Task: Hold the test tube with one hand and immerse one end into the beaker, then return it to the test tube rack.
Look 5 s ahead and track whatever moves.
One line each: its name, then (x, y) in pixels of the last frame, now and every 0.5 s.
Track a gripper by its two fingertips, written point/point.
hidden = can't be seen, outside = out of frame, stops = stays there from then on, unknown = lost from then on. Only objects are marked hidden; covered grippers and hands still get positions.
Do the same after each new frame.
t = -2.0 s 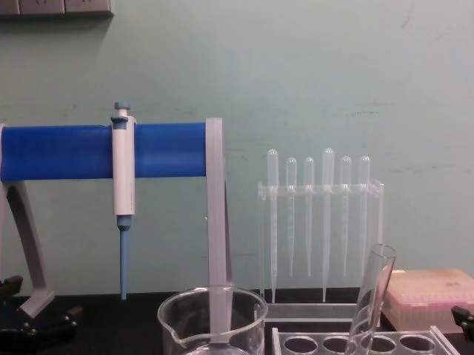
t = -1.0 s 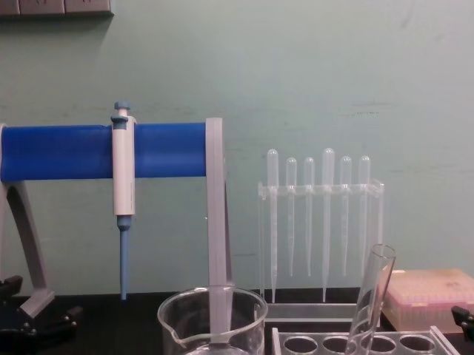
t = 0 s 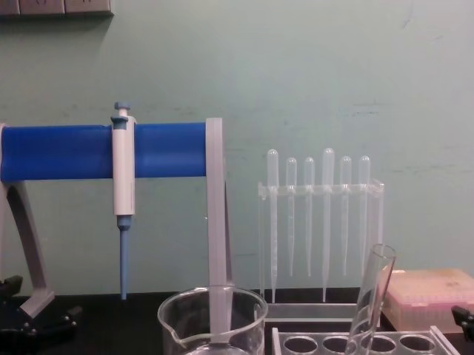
glass test tube: (365, 325) (365, 325) (365, 325) (365, 325) (365, 325) (365, 325) (365, 325) (365, 325) (366, 314) (367, 299) (368, 285)
robot's right gripper: (460, 315)/outside (458, 269)/outside (468, 281)/outside (446, 337)/(463, 277) (390, 325)/(409, 273) (355, 317)/(379, 272) (334, 315)/(361, 271) (336, 310)/(359, 273) (344, 299)/(354, 282) (348, 296)/(354, 286) (346, 258)/(352, 248)

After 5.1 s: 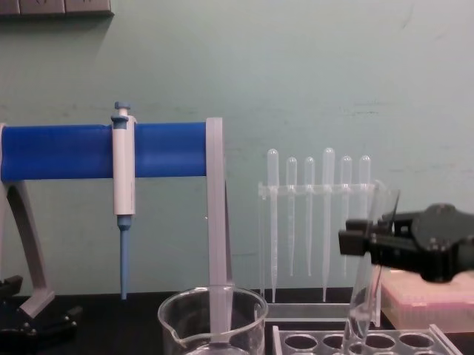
glass test tube: (368, 282) (362, 239) (358, 213) (358, 206) stops
robot's right gripper: (346, 243)/(351, 234) (341, 196)/(345, 189) (335, 171)/(340, 165) (335, 164)/(339, 157) stops

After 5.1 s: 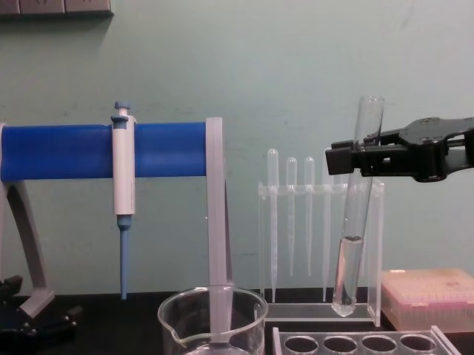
glass test tube: (358, 206) (358, 206) (358, 206) (357, 206) (333, 179) (280, 164) (242, 185) (230, 226) (224, 273) (225, 292) (227, 305)
robot's right gripper: (335, 164)/(339, 158) (335, 164)/(339, 158) (335, 164)/(339, 158) (335, 164)/(339, 158) (321, 136)/(325, 130) (250, 114)/(255, 108) (216, 141)/(222, 136) (203, 186)/(209, 179) (198, 240)/(204, 231) (200, 273)/(206, 263) (200, 288)/(206, 277)

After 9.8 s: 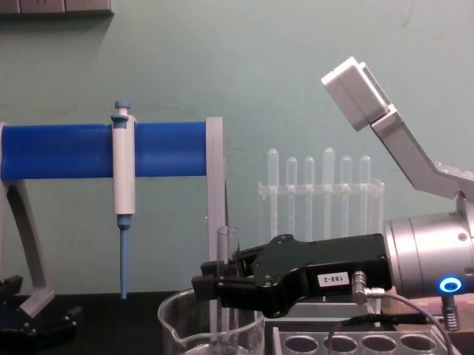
glass test tube: (228, 314) (228, 314) (228, 314) (228, 311) (229, 286) (240, 231) (270, 181) (329, 199) (375, 241) (379, 268) (373, 293)
robot's right gripper: (201, 288)/(207, 277) (201, 288)/(207, 277) (201, 288)/(207, 277) (201, 288)/(207, 277) (203, 253)/(209, 243) (197, 187)/(203, 177) (232, 124)/(237, 115) (312, 155)/(315, 146) (358, 204)/(361, 193) (360, 229)/(363, 217) (350, 255)/(354, 243)

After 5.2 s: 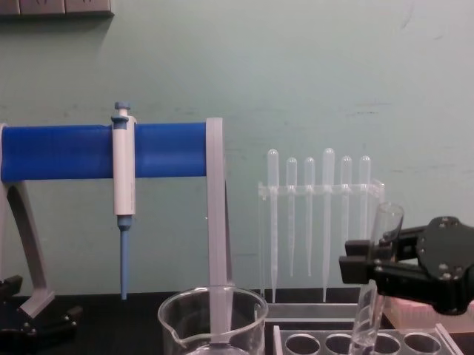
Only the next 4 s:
glass test tube: (370, 302) (370, 314) (368, 322) (367, 324) stops
robot's right gripper: (348, 270)/(352, 258) (348, 286)/(353, 273) (346, 299)/(351, 286) (340, 305)/(351, 277) (349, 238)/(377, 196) (406, 175)/(460, 155) (438, 238)/outside (436, 275)/outside (436, 276)/outside

